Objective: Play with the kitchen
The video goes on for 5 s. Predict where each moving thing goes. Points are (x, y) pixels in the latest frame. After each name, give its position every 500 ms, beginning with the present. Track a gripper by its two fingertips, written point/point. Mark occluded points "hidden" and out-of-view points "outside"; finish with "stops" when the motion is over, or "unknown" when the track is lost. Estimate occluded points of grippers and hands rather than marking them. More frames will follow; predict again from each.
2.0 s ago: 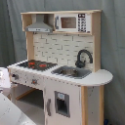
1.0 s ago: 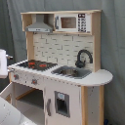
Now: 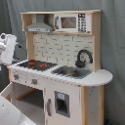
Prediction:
small metal pot: (69, 73) (69, 73) (69, 73) (69, 73) (69, 73) (69, 73) (69, 73) (69, 73) (69, 73) (69, 72) (68, 67)
gripper: (21, 48)/(19, 59) (28, 47)/(25, 58) (37, 46)/(32, 56) (47, 49)/(40, 59) (53, 53)/(46, 61) (61, 57)/(52, 65) (68, 63)/(58, 70) (70, 68)/(59, 73) (70, 71)/(60, 75) (67, 74)/(61, 76) (61, 70)/(61, 70)

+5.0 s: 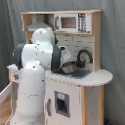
small metal pot: (68, 67) (62, 62) (51, 57) hidden hidden hidden hidden hidden hidden hidden hidden
gripper: (61, 70)/(61, 70) (55, 64)/(55, 64) (43, 60)/(43, 60) (37, 60)/(37, 60) (33, 61)/(33, 61) (32, 60)/(32, 60) (31, 60)/(31, 60) (30, 60)/(30, 60) (28, 60)/(28, 60) (25, 62)/(25, 62) (24, 62)/(24, 62)

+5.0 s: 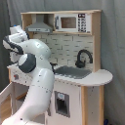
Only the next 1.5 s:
gripper: (24, 62)/(24, 62) (27, 59)/(23, 61) (27, 55)/(20, 60) (23, 49)/(16, 54)

